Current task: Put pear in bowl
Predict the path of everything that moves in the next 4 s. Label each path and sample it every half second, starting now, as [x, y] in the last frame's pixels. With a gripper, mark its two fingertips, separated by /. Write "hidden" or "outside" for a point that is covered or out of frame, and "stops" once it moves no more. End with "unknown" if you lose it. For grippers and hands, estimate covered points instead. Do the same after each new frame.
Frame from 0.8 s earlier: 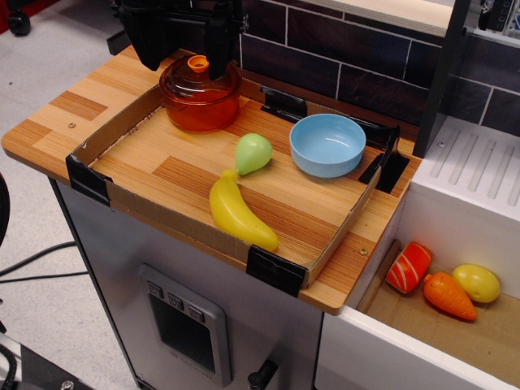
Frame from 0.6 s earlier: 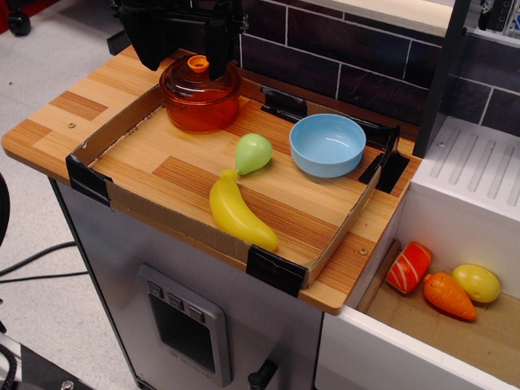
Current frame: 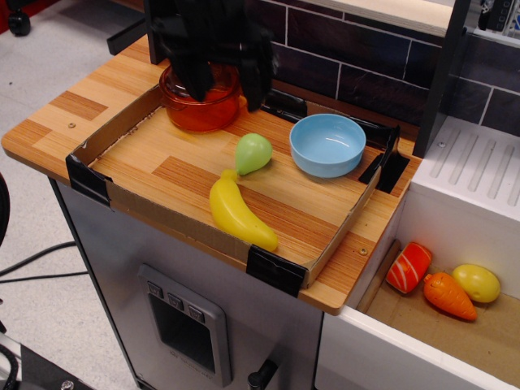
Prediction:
green toy pear: [253, 154] [253, 154] [253, 154] [251, 148] [267, 124] [287, 97] [300, 108] [311, 130] [318, 143]
black robot gripper: [199, 99]/[253, 110] [225, 133]/[271, 148] [233, 149]/[276, 168] [234, 150]/[270, 166] [249, 129]/[286, 140] [268, 106]/[308, 111] [272, 98]/[319, 104] [273, 95]/[326, 102] [274, 93]/[331, 101]

